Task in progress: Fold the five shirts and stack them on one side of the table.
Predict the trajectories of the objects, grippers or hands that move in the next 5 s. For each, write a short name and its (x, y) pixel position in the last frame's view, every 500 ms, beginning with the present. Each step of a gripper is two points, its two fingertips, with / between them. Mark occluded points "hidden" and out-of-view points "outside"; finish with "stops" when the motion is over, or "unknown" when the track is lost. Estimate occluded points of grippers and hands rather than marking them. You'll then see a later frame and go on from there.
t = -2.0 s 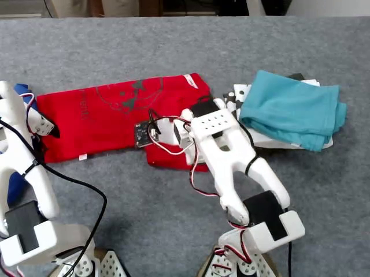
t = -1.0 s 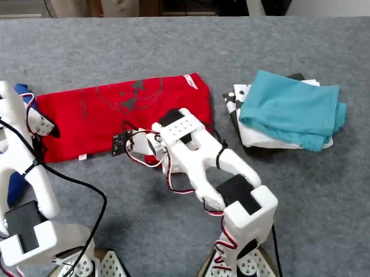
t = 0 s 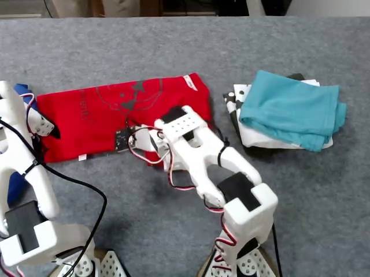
left gripper: (60, 138)/(47, 150) (61, 140)/(48, 150) (61, 140)/(48, 150) (61, 140)/(48, 150) (61, 140)/(48, 150) (61, 140)/(48, 150) (61, 140)/(48, 150) (60, 139)/(48, 150) (66, 122)/(52, 143) (57, 109)/(46, 129) (55, 111)/(45, 128)
right gripper: (179, 162)/(187, 157) (178, 157)/(183, 153) (175, 139)/(180, 135) (171, 119)/(176, 115) (172, 110)/(178, 107) (176, 102)/(186, 97) (169, 105)/(180, 99) (163, 110)/(173, 103) (169, 87)/(182, 79) (189, 98)/(200, 89) (194, 101)/(205, 92)

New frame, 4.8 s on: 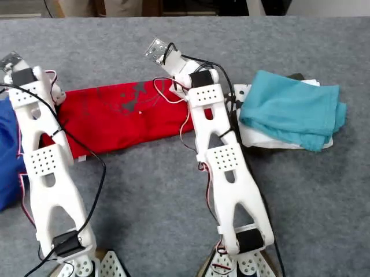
red printed shirt: (124, 116) (123, 116) (122, 116) (122, 116) (122, 116) (122, 116) (124, 116) (125, 116) (139, 113) (157, 110) (163, 109)
left gripper: (58, 112)/(48, 128) (51, 111)/(42, 127) (36, 122)/(26, 137) (19, 132)/(11, 146) (10, 135)/(4, 148) (24, 128)/(15, 141) (39, 125)/(33, 134) (55, 122)/(51, 127) (98, 109)/(94, 112) (148, 94)/(144, 96) (161, 88)/(154, 91)
right gripper: (193, 100)/(204, 92) (195, 101)/(206, 92) (201, 84)/(214, 75) (205, 74)/(219, 64) (206, 74)/(220, 63) (209, 72)/(223, 62) (210, 72)/(224, 61) (210, 71)/(224, 61) (259, 64)/(276, 58) (320, 55)/(340, 54) (325, 53)/(346, 52)

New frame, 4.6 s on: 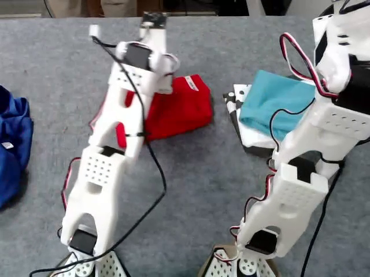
red printed shirt: (161, 110) (164, 109) (167, 108) (169, 107) stops
left gripper: (158, 91)/(154, 92) (162, 87)/(154, 91) (165, 83)/(155, 90) (134, 82)/(121, 92) (99, 102)/(88, 112) (98, 126)/(87, 132) (119, 116)/(107, 121) (135, 106)/(123, 110) (135, 99)/(123, 104) (133, 82)/(118, 89) (124, 87)/(108, 93)
right gripper: (332, 53)/(353, 53) (324, 53)/(344, 51) (315, 53)/(336, 50) (248, 65)/(266, 59) (179, 94)/(191, 86) (197, 110)/(210, 104) (216, 113)/(228, 108) (211, 119)/(224, 113) (212, 112)/(225, 107) (218, 108)/(232, 103) (215, 122)/(230, 119)

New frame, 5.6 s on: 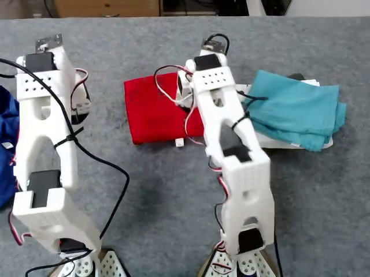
red printed shirt: (170, 107) (170, 107) (170, 106) (174, 104) (197, 85) (227, 72) (264, 82) (270, 87) (274, 92) (282, 91) (288, 90)
left gripper: (84, 119)/(72, 125) (79, 123)/(67, 129) (75, 123)/(64, 129) (75, 123)/(64, 129) (75, 123)/(63, 129) (69, 118)/(57, 124) (67, 115)/(54, 122) stops
right gripper: (187, 112)/(209, 111) (185, 108)/(204, 106) (190, 106)/(196, 105) (202, 100)/(208, 100) (214, 75)/(220, 75) (241, 64)/(246, 65) (271, 68)/(276, 69) (282, 73)/(288, 74) (293, 77)/(298, 79) (303, 77)/(308, 78) (307, 77)/(312, 78)

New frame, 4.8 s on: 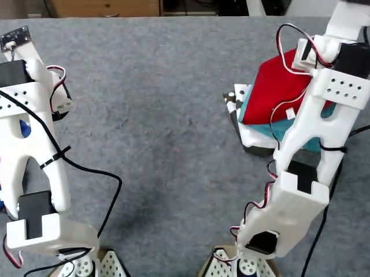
red printed shirt: (288, 87) (288, 96) (289, 98) (290, 100) (291, 102) (293, 104) (295, 104) stops
royal blue shirt: (8, 147) (8, 147) (8, 147) (8, 147) (8, 147) (8, 147) (8, 147) (8, 147) (8, 147) (9, 147) (33, 155)
left gripper: (67, 115)/(54, 122) (67, 115)/(54, 122) (66, 115)/(53, 121) (65, 114)/(52, 121) (66, 116)/(52, 123) (67, 119)/(53, 126) (67, 119)/(53, 126) (38, 132)/(27, 139) (9, 144)/(1, 153) outside (45, 161)/(41, 165)
right gripper: (307, 74)/(312, 75) (307, 83)/(312, 84) (306, 88)/(314, 90) (304, 94)/(315, 97) (301, 105)/(315, 109) (312, 96)/(326, 101) (327, 106)/(340, 112) (328, 94)/(342, 99) (324, 75)/(340, 79) (315, 60)/(335, 63) (303, 62)/(325, 62)

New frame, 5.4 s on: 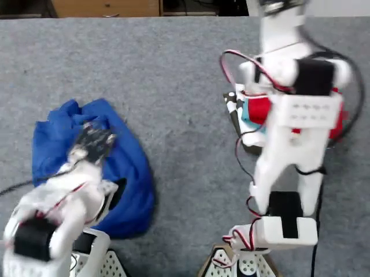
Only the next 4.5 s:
royal blue shirt: (94, 171) (94, 171) (95, 170) (95, 166) (101, 161) (115, 161) (121, 159) (113, 157) (87, 160) (64, 170)
left gripper: (124, 181)/(120, 184) (93, 187)/(87, 193) (62, 192)/(54, 202) (32, 190)/(22, 203) (19, 174)/(8, 186) (31, 151)/(21, 164) (77, 143)/(65, 154) (66, 142)/(58, 150) (37, 121)/(32, 128) outside
right gripper: (261, 90)/(284, 84) (206, 111)/(226, 103) (151, 133)/(168, 122) (120, 136)/(130, 127) (135, 128)/(140, 124) (169, 142)/(173, 138) (165, 133)/(171, 128) (166, 133)/(175, 127) (170, 119)/(193, 104) (179, 93)/(220, 65)

